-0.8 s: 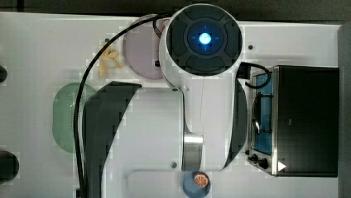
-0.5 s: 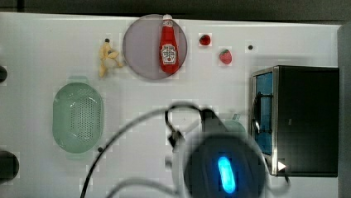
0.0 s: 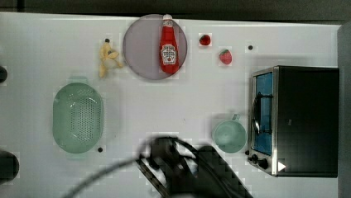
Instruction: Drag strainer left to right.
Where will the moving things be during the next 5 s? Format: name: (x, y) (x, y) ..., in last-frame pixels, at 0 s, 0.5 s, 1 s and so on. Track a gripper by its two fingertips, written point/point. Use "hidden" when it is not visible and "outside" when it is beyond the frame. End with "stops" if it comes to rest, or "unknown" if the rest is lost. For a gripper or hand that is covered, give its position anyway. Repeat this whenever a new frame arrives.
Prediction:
green oval strainer: (78, 118) (78, 118) (78, 118) (78, 118) (79, 118) (85, 118) (91, 119) (100, 119) (120, 118) (149, 119) (173, 118)
gripper: (201, 186)/(170, 147) (118, 136)/(98, 109) (67, 144)/(54, 118) (62, 138)/(57, 113) (87, 133)/(86, 111) (98, 124)/(98, 102) (103, 123)/(102, 101) (116, 132)/(117, 110) (136, 126)/(138, 104) (164, 129)/(165, 107) (186, 129)/(187, 107)

